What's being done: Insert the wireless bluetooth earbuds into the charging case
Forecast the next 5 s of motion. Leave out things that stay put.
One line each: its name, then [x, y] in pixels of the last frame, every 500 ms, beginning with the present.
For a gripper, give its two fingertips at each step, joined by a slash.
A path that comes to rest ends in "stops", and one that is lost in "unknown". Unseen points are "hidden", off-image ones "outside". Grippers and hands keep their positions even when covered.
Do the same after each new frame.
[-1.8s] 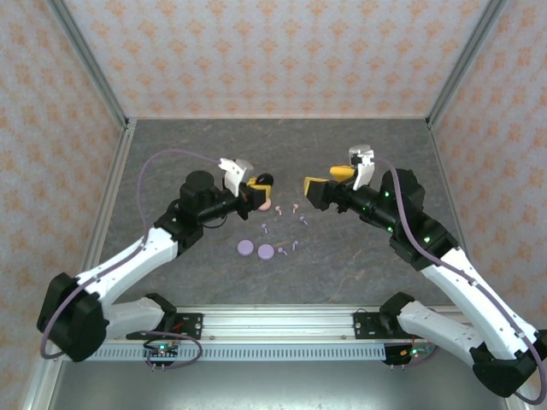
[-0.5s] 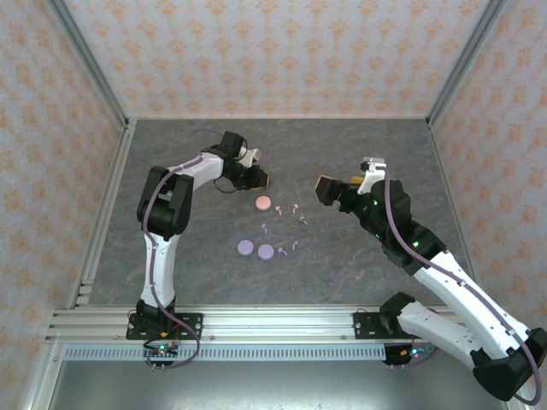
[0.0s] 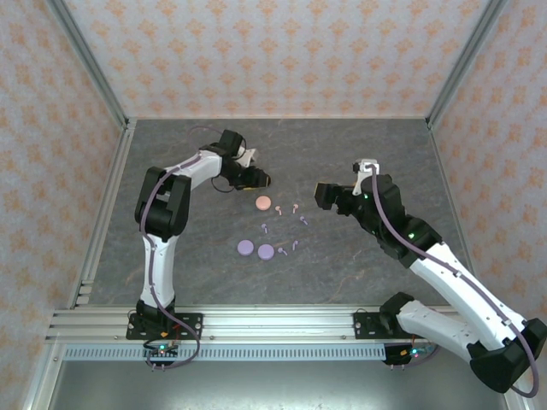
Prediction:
robot's left gripper: [255, 186]/[265, 185] [233, 161]/[247, 161] [187, 173]/[216, 168] [177, 177]/[207, 171] [177, 182]/[207, 176] [177, 184]/[207, 178] [189, 179]/[216, 178] [227, 168]/[243, 173] [263, 179]/[273, 185] [270, 188]/[276, 191] [273, 190]/[276, 192]
robot's right gripper: [322, 185]/[353, 185] [310, 206]/[341, 199] [272, 245]/[294, 225] [265, 262]/[275, 238] [266, 263]/[272, 243] [268, 259]/[272, 247] [270, 228]/[276, 217] [275, 192]/[281, 179] stops

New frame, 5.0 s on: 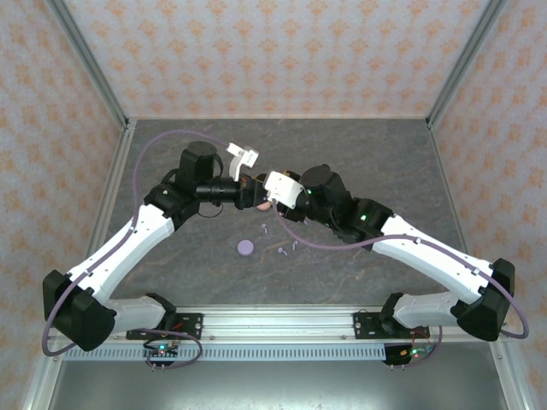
purple charging case: hidden [272, 188] [269, 190] [269, 192] [269, 192] [270, 193] [271, 195] [258, 192] [243, 193] stops
robot's left gripper: [273, 190]/[276, 192] [270, 191]/[272, 193] [267, 194]/[269, 197] [268, 195]/[270, 199] [268, 196]/[270, 200] [269, 200]/[270, 204] [269, 200]/[270, 204] [256, 198]/[259, 202] [243, 199]/[245, 204] stops
robot's right gripper: [274, 195]/[281, 180] [279, 208]/[294, 177] [285, 198]/[300, 179] [279, 190]/[293, 173] [276, 184]/[290, 168] [274, 183]/[288, 168] [279, 181]/[294, 167] [293, 196]/[307, 191] [271, 230]/[284, 226] [260, 223]/[273, 219] [261, 225]/[270, 223]

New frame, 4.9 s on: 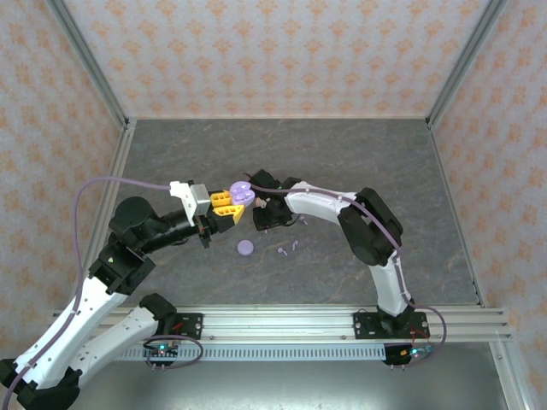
purple charging case: [242, 193] [242, 193] [244, 193] [255, 193] [265, 194] [270, 197] stops
robot's left gripper: [241, 199]/[243, 204] [241, 199]/[243, 204] [242, 199]/[244, 204] [254, 197]/[256, 201] [266, 199]/[268, 203] [271, 203]/[273, 207] [271, 203]/[273, 207] [271, 203]/[273, 207] [271, 203]/[273, 207] stops
robot's right gripper: [261, 225]/[270, 222] [263, 226]/[268, 224] [269, 222]/[273, 221] [289, 185]/[292, 183] [282, 184]/[285, 181] [273, 185]/[275, 181] [272, 187]/[275, 184] [273, 192]/[275, 188] [267, 197]/[272, 189] [285, 169]/[300, 158] [300, 189]/[315, 187]

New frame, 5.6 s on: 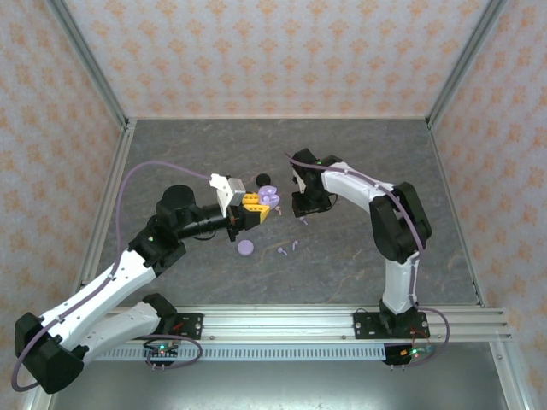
purple charging case: [268, 197] [268, 197] [268, 197] [266, 193] [274, 190] [277, 188] stops
purple earbud: [267, 200] [267, 200] [267, 200] [264, 195] [272, 191] [276, 189] stops
purple earbud: [303, 220] [303, 220] [305, 220] hidden [297, 173] [288, 177] [283, 179] [283, 181] [283, 182] hidden hidden
robot's left gripper: [267, 202]/[269, 206] [267, 203]/[269, 206] [267, 202]/[269, 206] [264, 198]/[267, 201] [273, 195]/[275, 198] [277, 193]/[280, 197] [278, 191]/[280, 194] [280, 190]/[282, 193] stops
robot's right gripper: [300, 214]/[310, 212] [300, 218]/[306, 216] [301, 218]/[305, 217] [302, 190]/[307, 190] [301, 166]/[304, 168] [286, 165]/[289, 168] [286, 170]/[289, 173] [285, 172]/[288, 174] [285, 174]/[288, 176] [285, 175]/[292, 179] [295, 163]/[314, 166]

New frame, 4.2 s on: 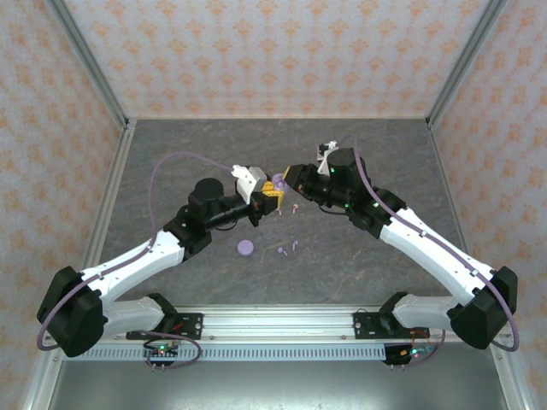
purple charging case: [279, 184] [281, 185] [282, 187] [283, 187] [284, 189] [285, 191] [262, 177] [244, 176] [236, 184] [241, 191] [240, 191]
robot's left gripper: [280, 189]/[283, 192] [280, 188]/[283, 191] [281, 192]/[283, 196] [283, 194]/[284, 199] [284, 194]/[285, 199] [285, 198]/[286, 202] [268, 183]/[270, 186] [231, 181]/[234, 182] [236, 187]/[239, 187] [235, 193]/[242, 192] [223, 180]/[236, 179]
robot's right gripper: [285, 175]/[288, 177] [287, 171]/[299, 176] [287, 173]/[303, 172] [280, 192]/[287, 186] [283, 196]/[290, 187] [291, 198]/[297, 184] [305, 185]/[328, 173] [318, 181]/[346, 179] [320, 181]/[348, 181] [318, 186]/[347, 188] [308, 196]/[339, 197]

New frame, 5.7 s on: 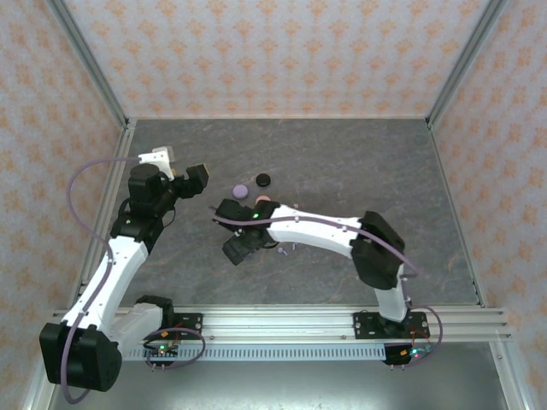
robot's left gripper: [175, 171]/[201, 167] [167, 179]/[196, 174] [167, 181]/[196, 176] [168, 181]/[197, 177] [194, 173]/[217, 173] [236, 171]/[249, 178] [250, 179]/[258, 185] [257, 185]/[261, 188] [260, 188]/[262, 190] [262, 191]/[264, 194] [266, 192]/[267, 195]
robot's right gripper: [237, 253]/[259, 235] [240, 259]/[258, 239] [243, 257]/[256, 241] [243, 253]/[252, 243] [255, 213]/[264, 202] [262, 190]/[270, 178] [259, 189]/[267, 176] [260, 190]/[267, 176] [259, 195]/[273, 171] [285, 194]/[305, 170] [278, 187]/[295, 170]

